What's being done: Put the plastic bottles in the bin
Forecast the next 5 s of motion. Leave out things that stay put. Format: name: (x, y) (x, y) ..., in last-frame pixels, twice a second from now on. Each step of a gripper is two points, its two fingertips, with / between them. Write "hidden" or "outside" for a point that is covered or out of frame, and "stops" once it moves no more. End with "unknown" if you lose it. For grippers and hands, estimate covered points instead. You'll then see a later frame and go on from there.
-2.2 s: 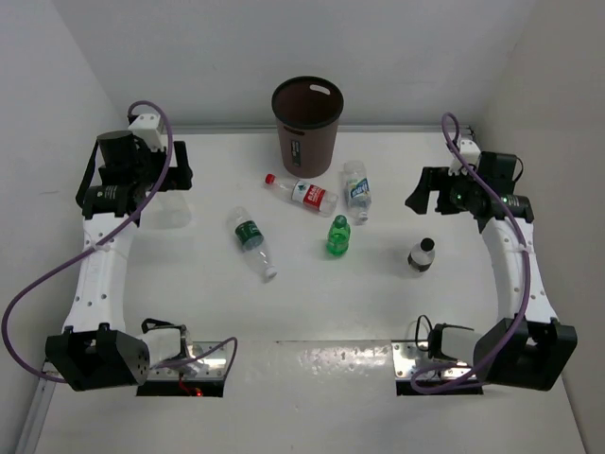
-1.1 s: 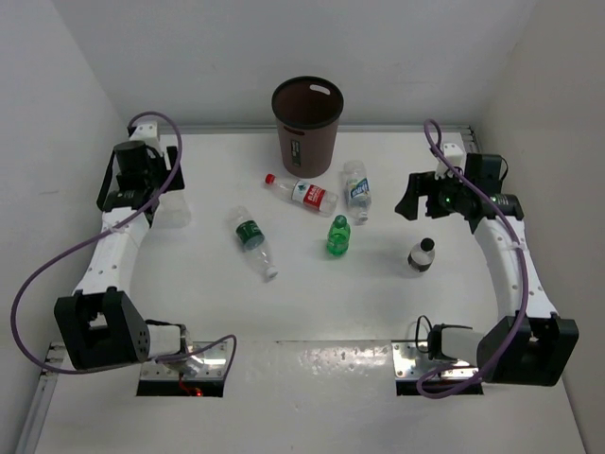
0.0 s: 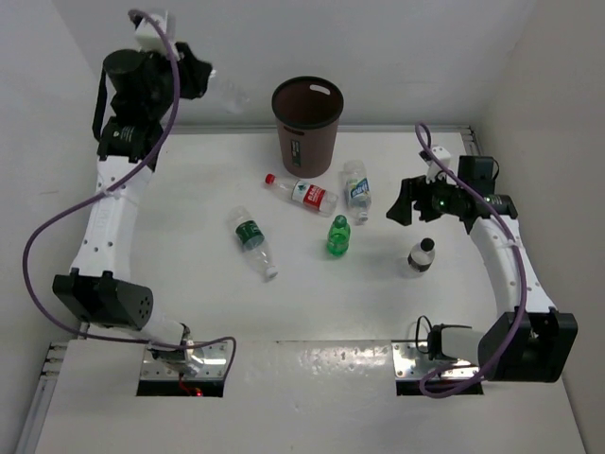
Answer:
clear bottle with blue cap: (224, 92) hidden hidden (305, 131) (306, 132) (306, 132) (305, 132) (301, 132) (296, 131) stops
green bottle: (338, 236) (338, 236) (338, 236) (338, 236) (337, 236) (328, 167) (321, 99) (316, 112) (304, 121) stops
clear bottle with dark green label: (252, 242) (252, 242) (252, 242) (252, 242) (252, 242) (252, 242) (252, 242) (252, 242) hidden (269, 218) (294, 130)
robot's left gripper: (197, 63)/(210, 65) (297, 72)/(308, 76) (288, 86)/(320, 97) (225, 34)/(269, 44) (186, 97)/(225, 100) (202, 142)/(232, 165) (248, 204)/(256, 236) (272, 229)/(264, 263) (283, 254)/(262, 277) (284, 258)/(275, 266) (300, 69)/(308, 85)
robot's right gripper: (387, 214)/(412, 206) (372, 220)/(391, 205) (343, 227)/(358, 208) (328, 228)/(342, 209) (331, 229)/(340, 219) (328, 182)/(334, 175) (320, 68)/(330, 60) (317, 104)/(339, 92) (348, 97)/(376, 85) (387, 146)/(414, 138) (381, 186)/(402, 177)

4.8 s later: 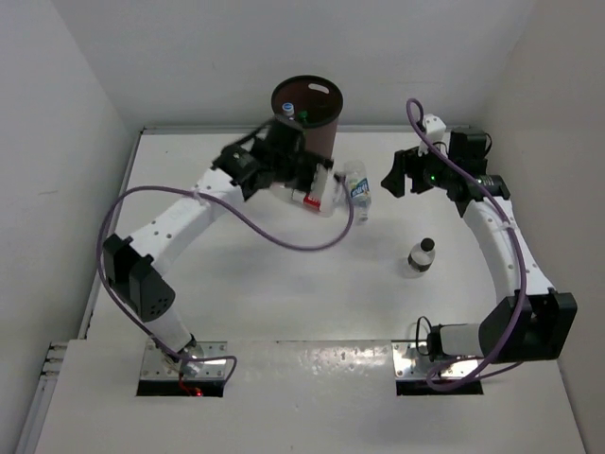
clear bottle with dark green label: (295, 180) (291, 47) (304, 90) (295, 121) stops
clear bottle with red label and cap: (303, 193) (303, 193) (303, 193) (303, 193) (303, 195) (303, 192) (308, 180) (312, 187) hidden (338, 57) (331, 75)
robot's left gripper: (322, 166)/(318, 180) (288, 2)/(302, 13) (299, 54)/(309, 58) (259, 49)/(286, 56) (162, 37)/(202, 50) (151, 70)/(191, 80) (150, 82)/(189, 90) (147, 85)/(186, 93) (148, 89)/(187, 98) (152, 94)/(190, 102) (156, 100)/(193, 107)
robot's right gripper: (383, 182)/(406, 173) (378, 188)/(398, 179) (375, 196)/(396, 187) (331, 189)/(347, 171) (290, 203)/(299, 183) (282, 189)/(291, 169) (275, 190)/(281, 171) (277, 183)/(279, 174) (242, 152)/(247, 141) (347, 4)/(360, 1) (337, 29)/(348, 29)

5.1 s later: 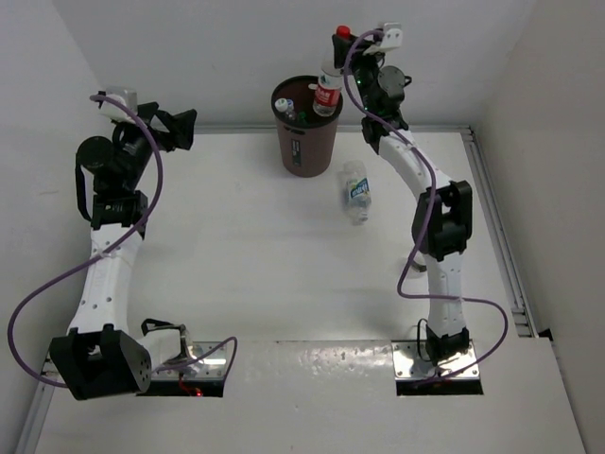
clear bottle with red label and cap: (330, 78) (316, 98) (311, 106) stops
clear bottle with blue-green label: (357, 191) (357, 191) (357, 191) (357, 191) (357, 191) (360, 192) (362, 189) (388, 124) (332, 56) (320, 82) (316, 104)
robot's left gripper: (157, 102)/(193, 109) (177, 111)/(210, 124) (284, 147)/(305, 165) (235, 147)/(262, 152) (231, 152)/(258, 156) (229, 155)/(257, 159) (225, 155)/(253, 159) (228, 155)/(255, 160) (225, 156)/(252, 159) (217, 162)/(244, 165) (217, 164)/(243, 166)
robot's right gripper: (337, 36)/(347, 35) (330, 80)/(356, 76) (404, 69)/(426, 66) (354, 196)/(372, 192) (350, 211)/(377, 209) (343, 178)/(372, 176) (353, 180)/(367, 180) (378, 96)/(395, 100) (312, 32)/(332, 25) (311, 78)/(329, 73) (298, 62)/(327, 53)

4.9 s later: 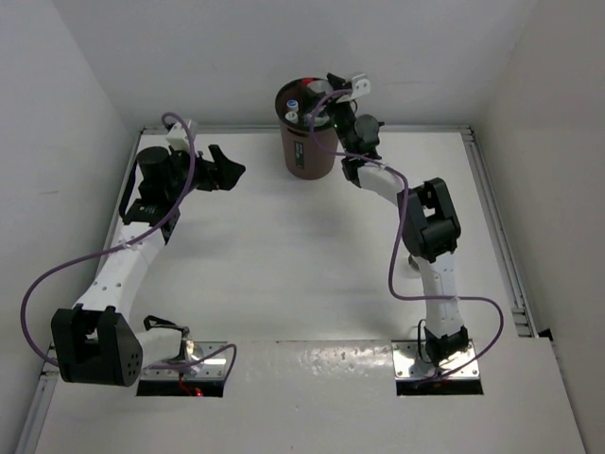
clear bottle with blue-green label: (317, 104) (315, 104) (315, 104) (315, 104) (315, 104) (315, 104) (315, 104) (315, 104) (308, 107) (303, 108) (302, 108)
small bottle with black cap: (422, 256) (422, 256) (422, 256) (422, 256) (423, 256) (423, 254) (405, 185) (351, 92) (329, 87) (320, 96) (319, 100)
robot's left gripper: (217, 164)/(244, 166) (214, 160)/(241, 165) (236, 168)/(262, 184) (238, 179)/(264, 196) (237, 179)/(263, 196) (236, 179)/(262, 196) (237, 179)/(263, 195) (239, 172)/(265, 188) (238, 172)/(264, 187) (232, 165)/(261, 179) (211, 147)/(245, 156)
robot's right gripper: (301, 80)/(328, 72) (343, 37)/(364, 31) (431, 171)/(449, 165) (418, 251)/(437, 244) (421, 249)/(438, 243) (423, 246)/(432, 243) (418, 140)/(429, 137) (356, 67)/(366, 64) (332, 85)/(341, 81) (322, 101)/(341, 90) (326, 77)/(354, 65)

